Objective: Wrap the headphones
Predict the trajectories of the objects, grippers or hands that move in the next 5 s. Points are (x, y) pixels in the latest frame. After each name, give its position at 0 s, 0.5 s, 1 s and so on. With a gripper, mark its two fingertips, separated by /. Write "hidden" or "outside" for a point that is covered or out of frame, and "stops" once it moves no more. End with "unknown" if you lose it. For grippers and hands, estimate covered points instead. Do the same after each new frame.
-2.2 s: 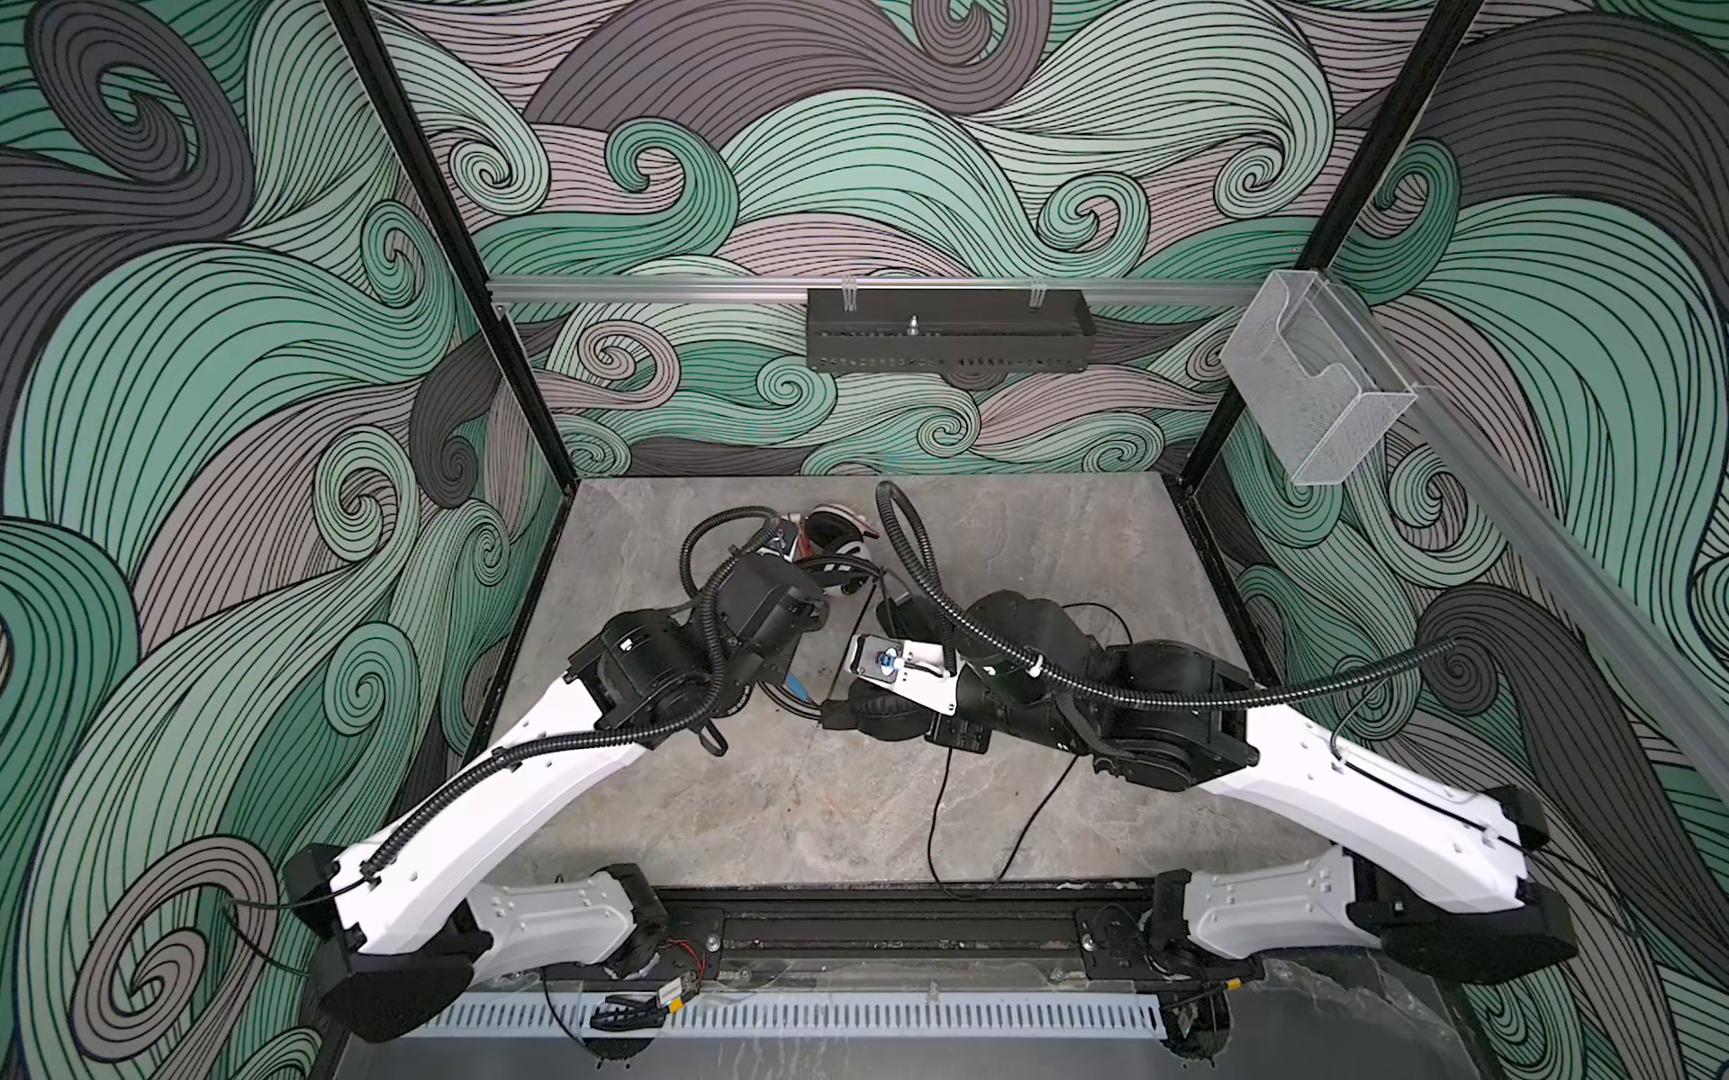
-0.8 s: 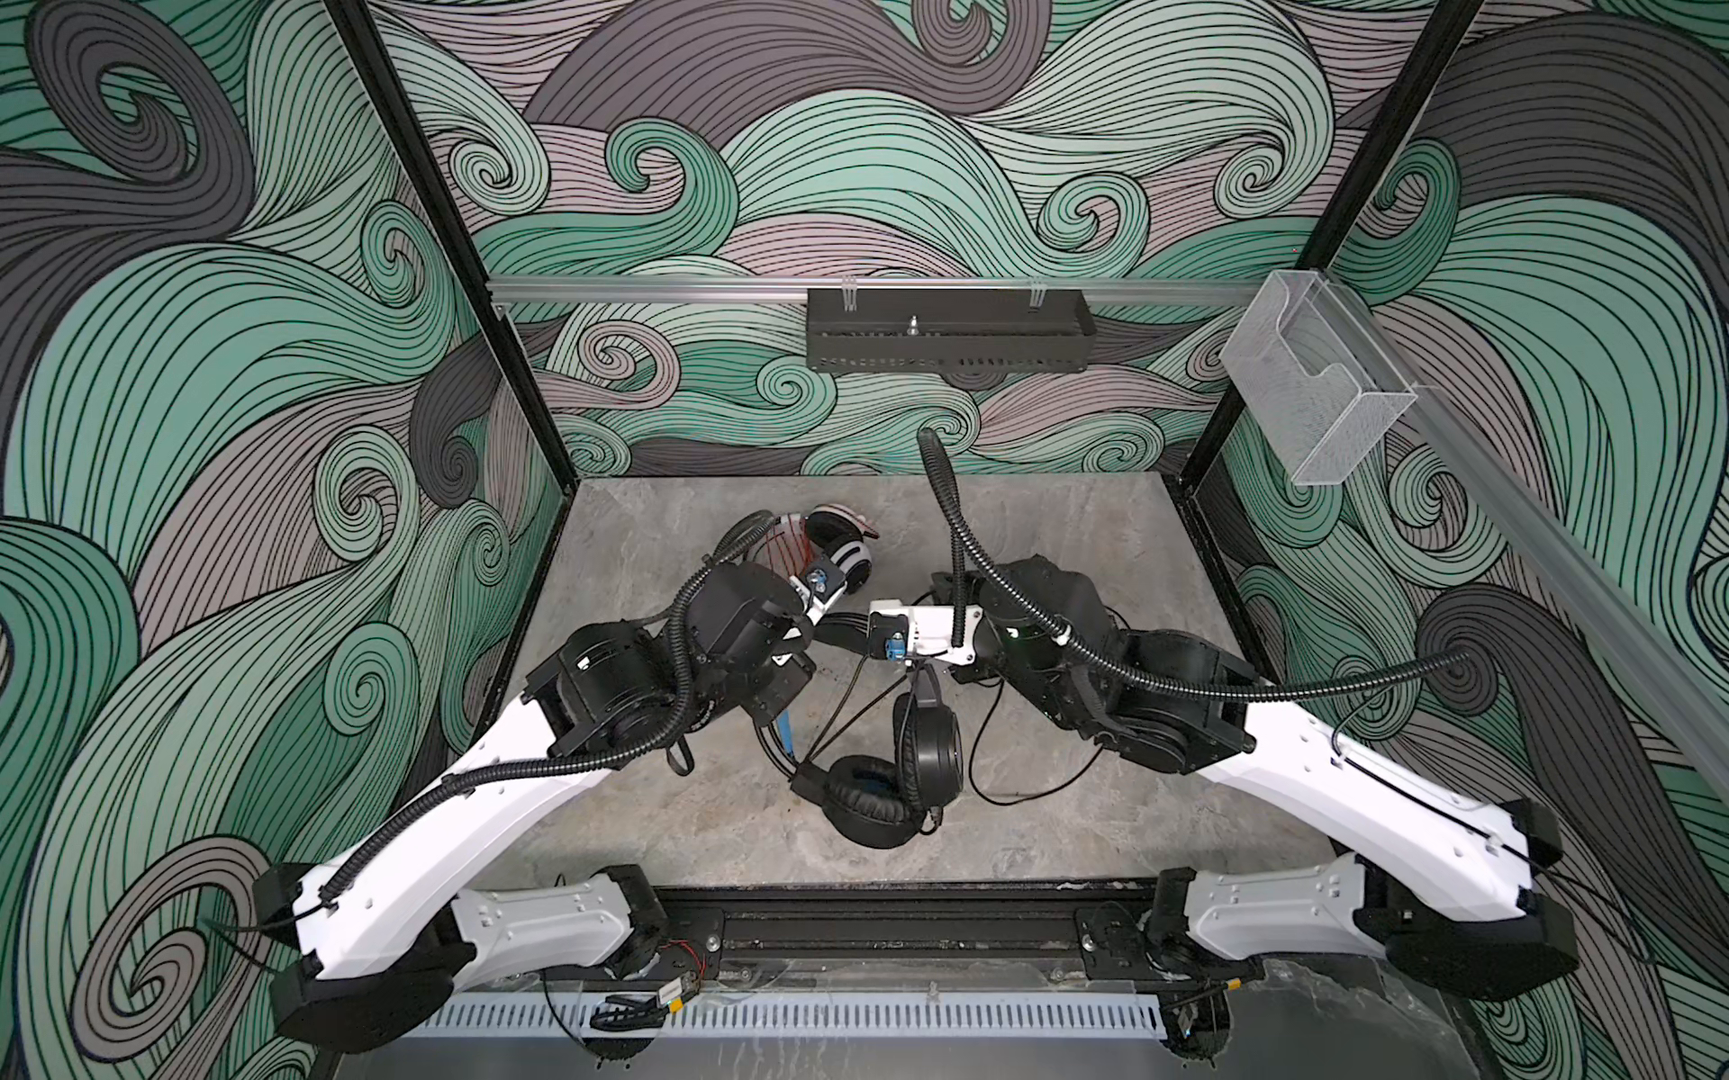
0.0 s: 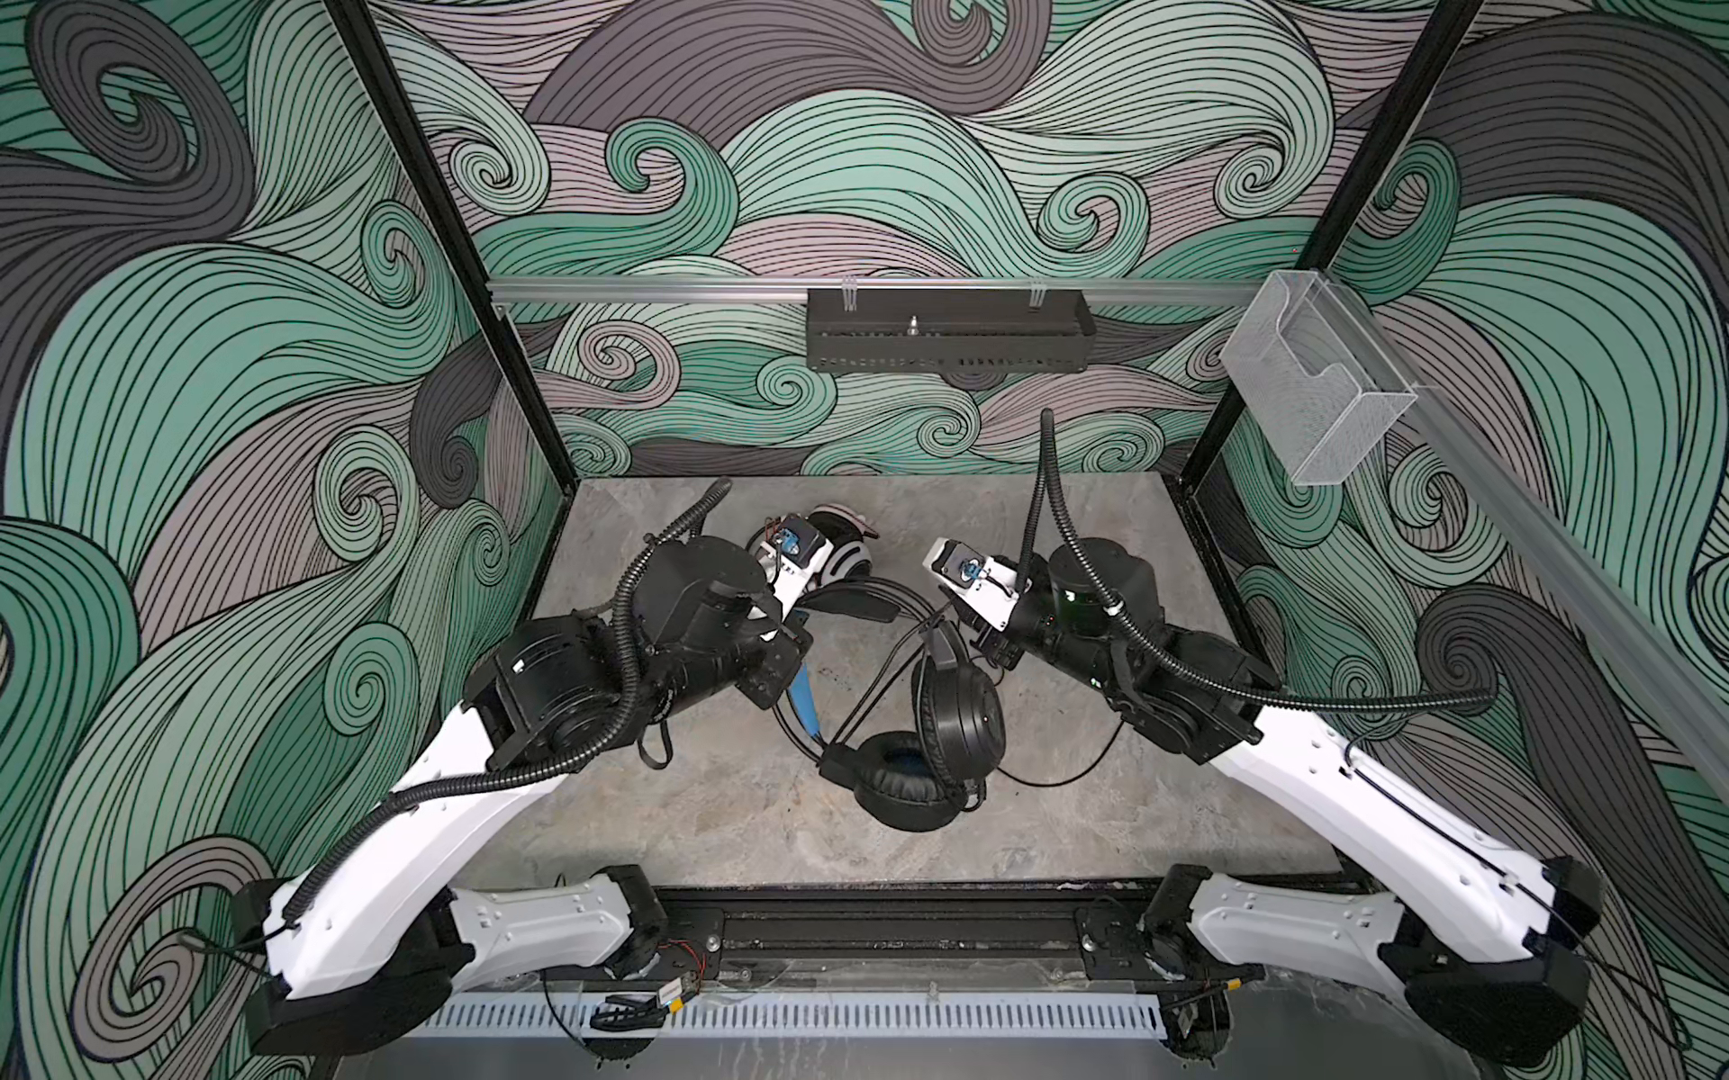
black and blue headphones with cable: (894, 710) (924, 634) (922, 569) (920, 518) (927, 494) (905, 481) (907, 493) (920, 539) (920, 586) (918, 609) (916, 614)
robot's left gripper: (800, 615)/(803, 618) (811, 556)/(814, 558) (802, 515)/(806, 516) (772, 502)/(776, 502) (809, 501)/(813, 500) (778, 499)/(781, 498) (790, 498)/(794, 497) (812, 521)/(816, 522) (819, 569)/(823, 570) (827, 576)/(830, 578) (805, 573)/(809, 575)
robot's right gripper: (942, 588)/(957, 564) (917, 602)/(935, 582) (925, 650)/(932, 642) (931, 666)/(933, 665) (929, 663)/(930, 662) (911, 689)/(912, 687) (934, 661)/(935, 658) (937, 625)/(938, 622) (941, 614)/(941, 608) (940, 622)/(944, 589) (938, 619)/(943, 588)

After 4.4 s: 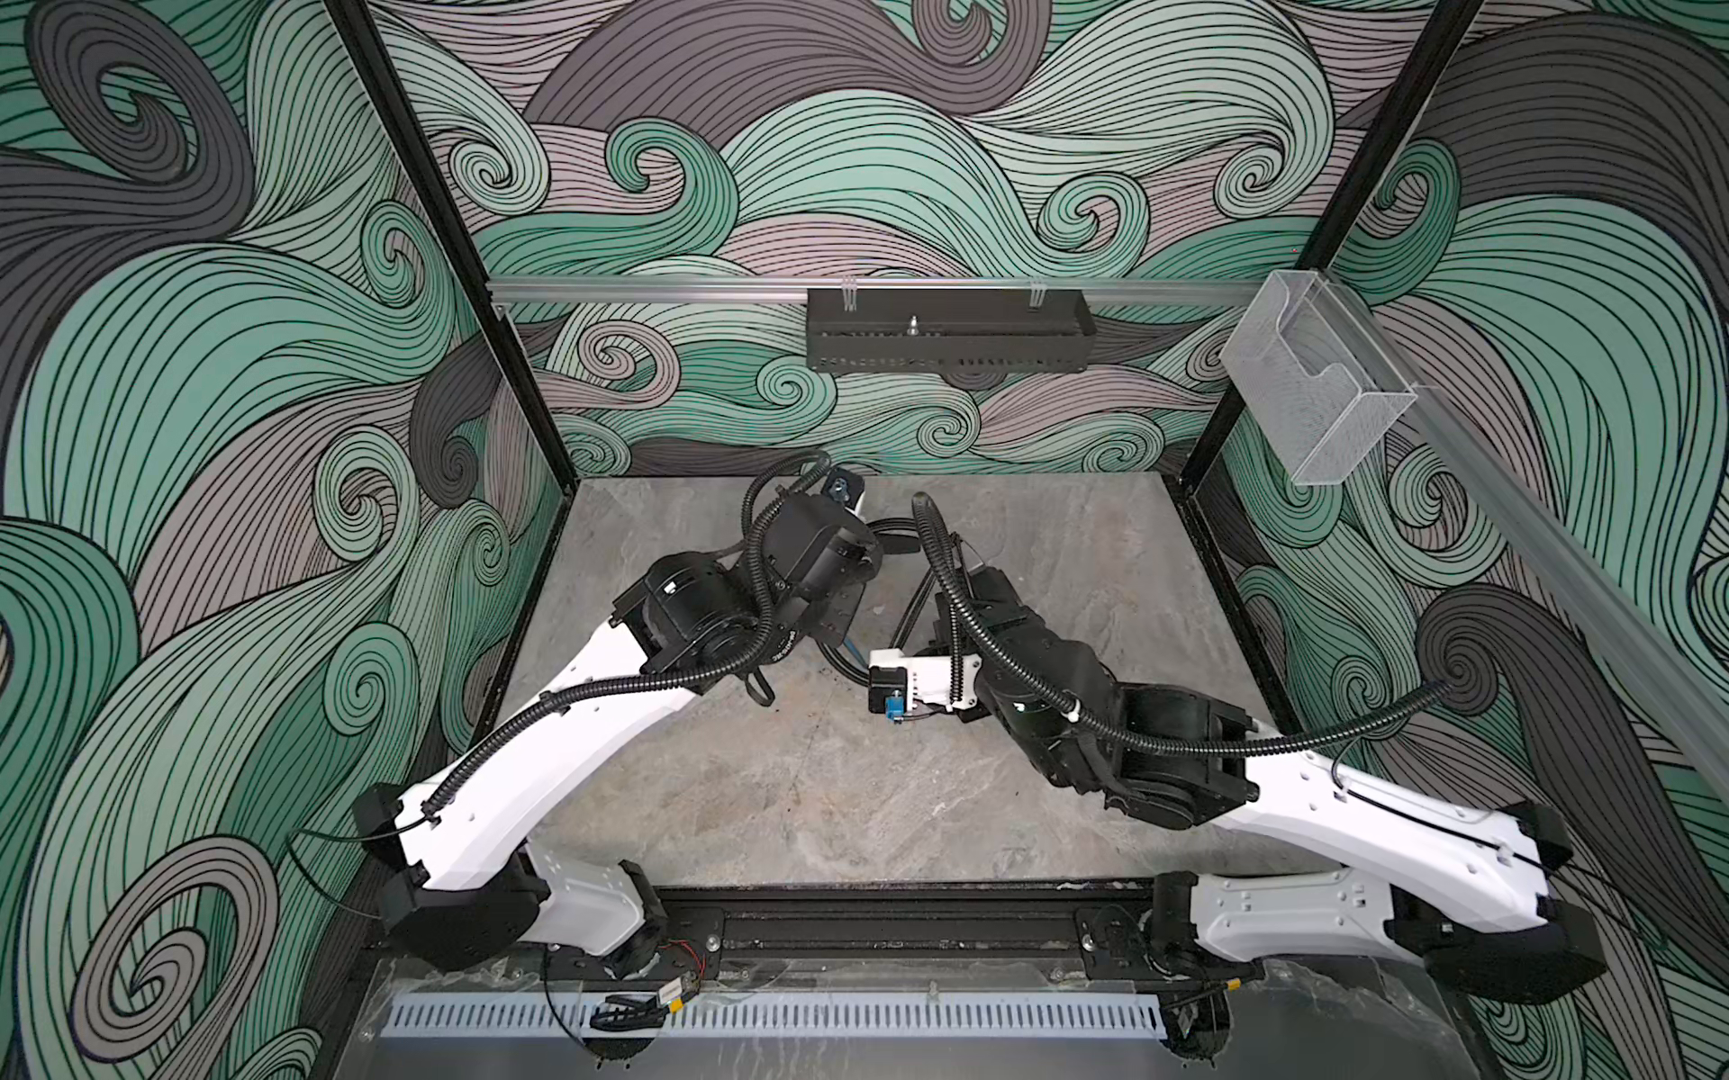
black and blue headphones with cable: (918, 607) (917, 613) (915, 619) (913, 626) (913, 644) (916, 678) (931, 693) (953, 662) (975, 632) (992, 510) (999, 405)
robot's left gripper: (828, 574)/(831, 576) (809, 574)/(812, 576) (806, 573)/(810, 575) (813, 579)/(816, 581) (823, 595)/(826, 597) (827, 613)/(830, 615) (835, 620)/(838, 623) (853, 620)/(856, 622) (856, 549)/(859, 551) (894, 471)/(897, 472) (869, 419)/(873, 418)
robot's right gripper: (942, 618)/(944, 593) (938, 621)/(943, 589) (942, 638)/(945, 606) (946, 631)/(945, 602) (945, 627)/(952, 590) (954, 617)/(963, 586) (989, 583)/(1002, 554) (1007, 590)/(1033, 563) (977, 579)/(1002, 561) (955, 607)/(972, 593) (944, 639)/(947, 636)

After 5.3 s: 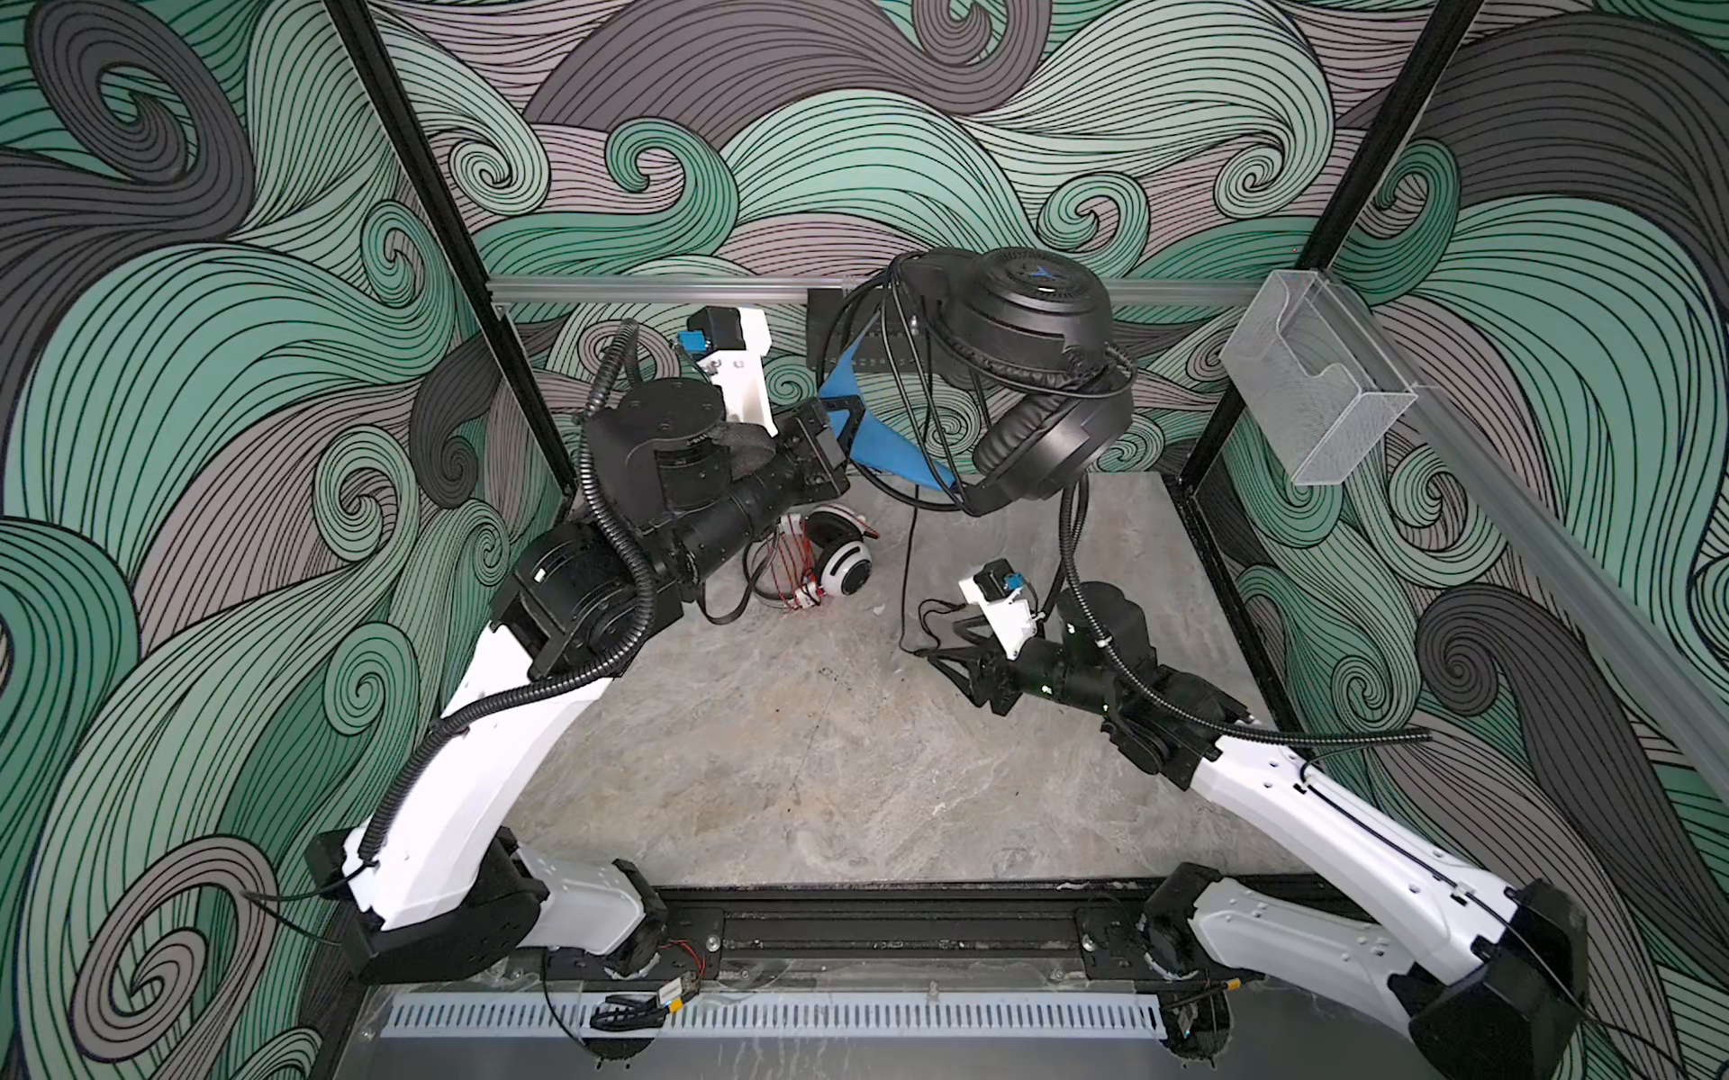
black and blue headphones with cable: (981, 381) (989, 383) (995, 380) (1001, 372) (950, 366) (903, 447) (870, 553) (871, 638) (874, 688) (862, 698) (878, 705)
robot's left gripper: (857, 407)/(860, 407) (868, 407)/(871, 406) (871, 404)/(874, 403) (877, 397)/(880, 396) (818, 387)/(821, 385) (774, 430)/(778, 429) (768, 527)/(771, 528) (798, 598)/(801, 599) (788, 605)/(791, 607) (784, 620)/(786, 622) (792, 624)/(795, 626)
robot's right gripper: (928, 655)/(953, 629) (902, 632)/(940, 596) (876, 588)/(912, 561) (895, 571)/(896, 570) (923, 632)/(925, 631) (929, 711)/(930, 708) (916, 660)/(916, 656) (896, 625)/(897, 621) (933, 586)/(935, 580) (956, 569)/(960, 558) (987, 555)/(994, 546)

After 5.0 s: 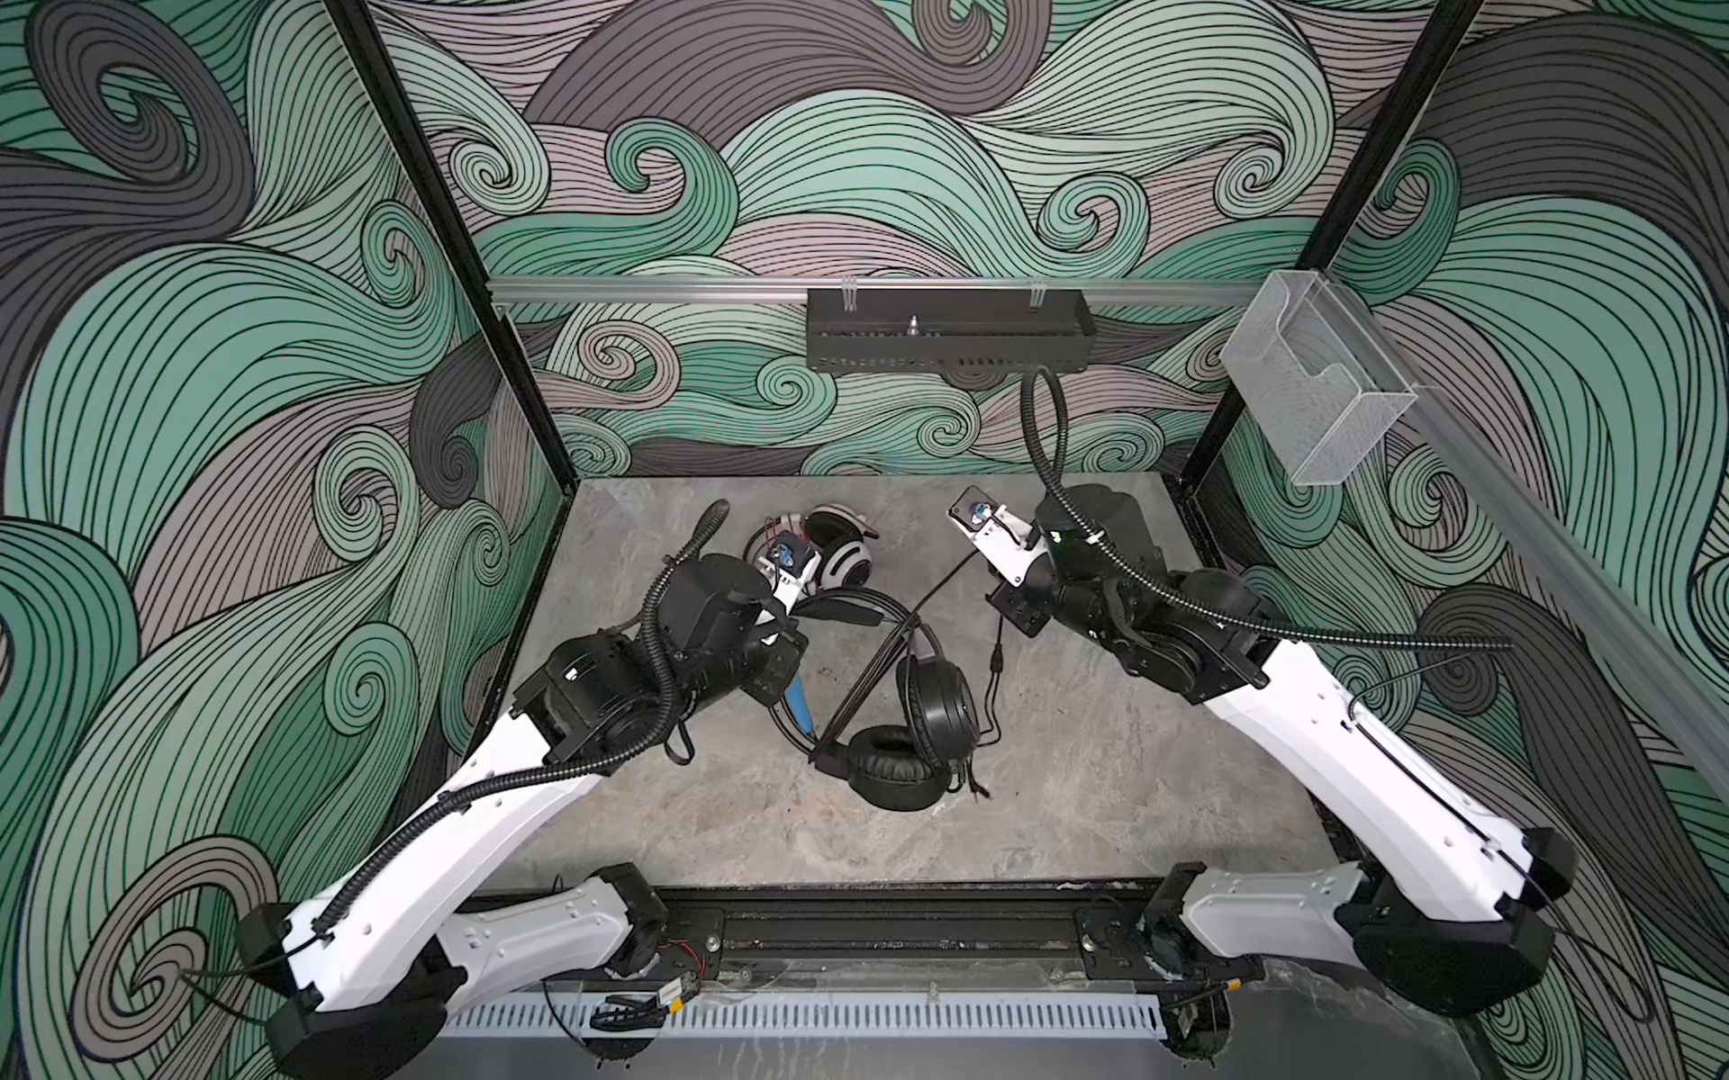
black and blue headphones with cable: (878, 705) (918, 642) (944, 598) (960, 578) (963, 567) (969, 560) (974, 555) (978, 551) (981, 547) (982, 538) (958, 500)
robot's left gripper: (792, 624)/(795, 626) (817, 566)/(821, 568) (830, 531)/(834, 532) (847, 515)/(850, 516) (848, 509)/(851, 510) (858, 501)/(862, 502) (858, 499)/(862, 500) (863, 498)/(867, 498) (865, 494)/(868, 494) (869, 488)/(872, 489) (841, 474)/(844, 474)
robot's right gripper: (987, 555)/(994, 546) (947, 595)/(960, 582) (925, 628)/(941, 593) (921, 653)/(927, 618) (921, 639)/(944, 595) (943, 671)/(971, 626) (929, 674)/(958, 626) (908, 637)/(925, 618) (905, 633)/(921, 614) (909, 630)/(923, 614) (909, 649)/(911, 647)

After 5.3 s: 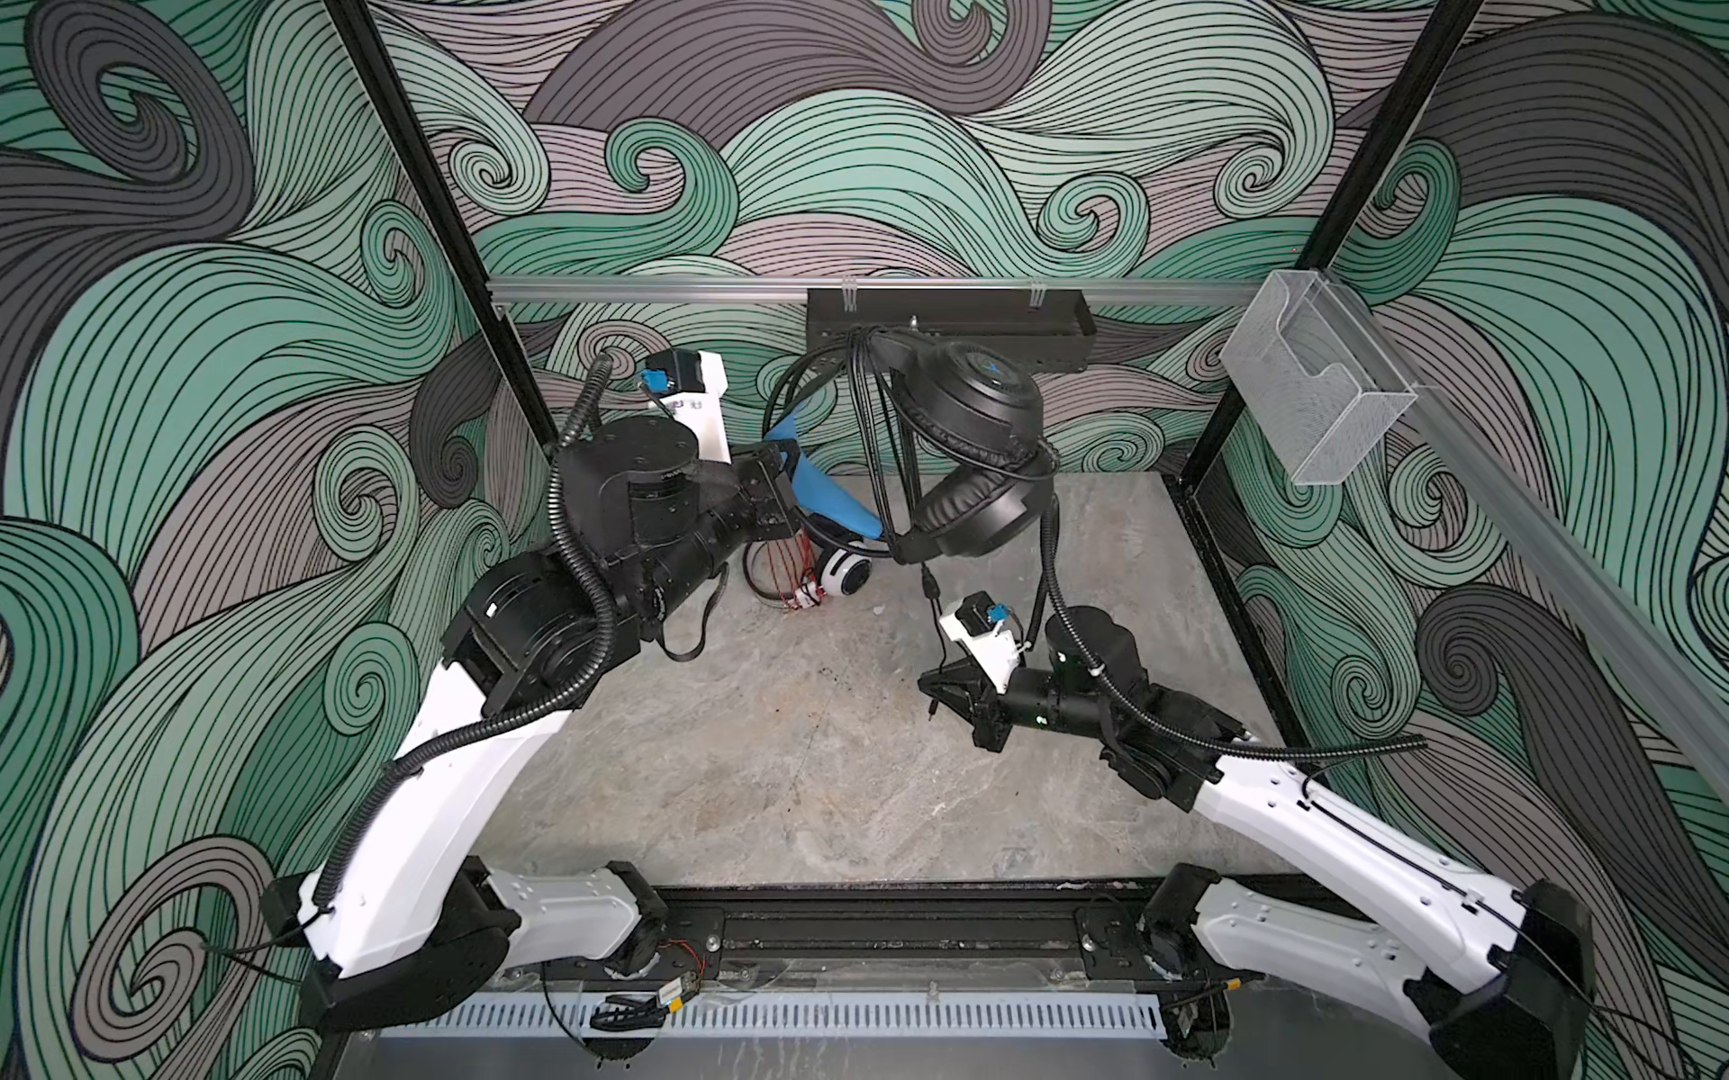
black and blue headphones with cable: (913, 443) (875, 459) (875, 555) (892, 689) (901, 717) (905, 725) (898, 740) (897, 740) (918, 684) (961, 593) (989, 579)
robot's left gripper: (788, 447)/(792, 446) (757, 470)/(760, 469) (768, 539)/(772, 539) (801, 648)/(804, 649) (818, 666)/(820, 668) (824, 667)/(827, 669) (823, 676)/(826, 678) (820, 678)/(823, 679) (832, 647)/(835, 648) (882, 581)/(885, 581) (913, 580)/(916, 580)
robot's right gripper: (920, 684)/(921, 681) (921, 735)/(923, 731) (900, 702)/(901, 698) (914, 657)/(914, 652) (934, 630)/(934, 626) (947, 641)/(948, 635) (954, 662)/(959, 641) (970, 668)/(986, 633) (1021, 629)/(1067, 606) (1061, 635)/(1137, 608) (1053, 663)/(1126, 634)

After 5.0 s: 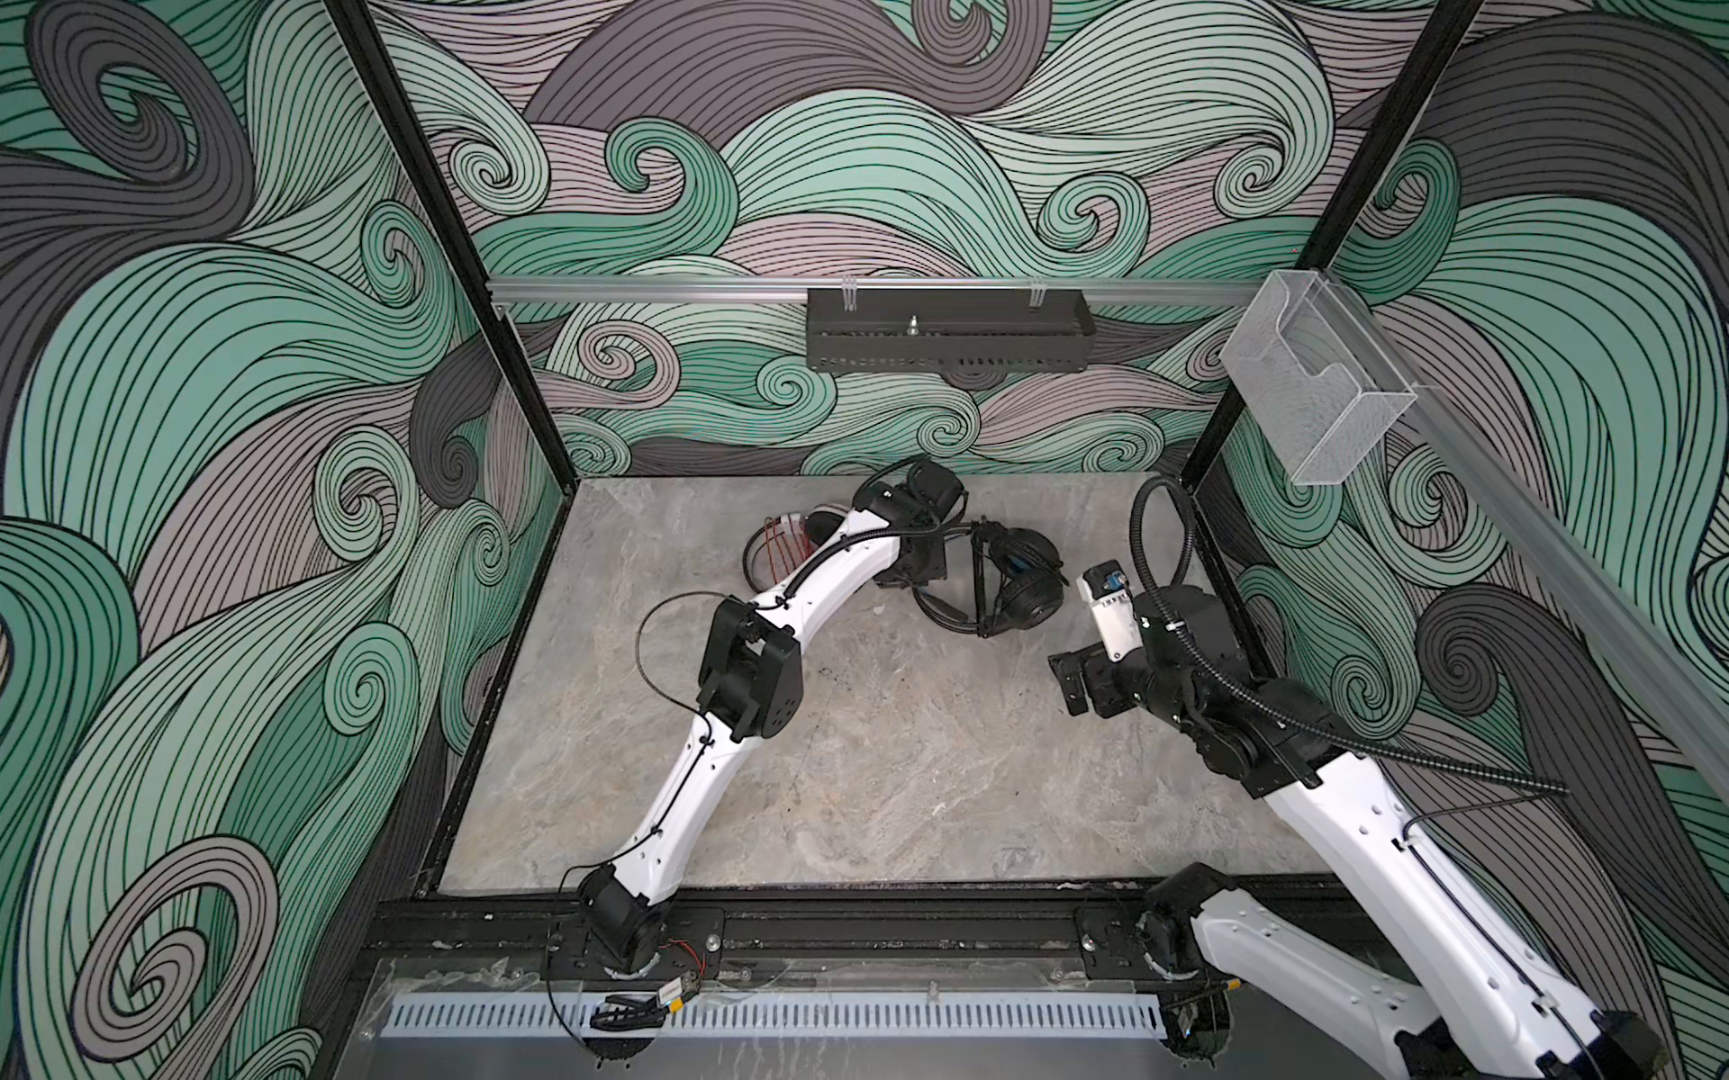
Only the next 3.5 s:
robot's left gripper: (914, 577)/(917, 577) (911, 598)/(914, 598) (905, 593)/(937, 588) (873, 633)/(930, 642) (642, 687)/(721, 682) (606, 672)/(678, 661) (618, 635)/(685, 625) (615, 636)/(679, 622)
robot's right gripper: (1053, 661)/(1126, 632) (1056, 669)/(1130, 639) (1064, 643)/(1141, 613) (1098, 627)/(1181, 635) (1108, 657)/(1182, 671) (1089, 626)/(1156, 635) (1081, 623)/(1147, 629) (1081, 616)/(1147, 621)

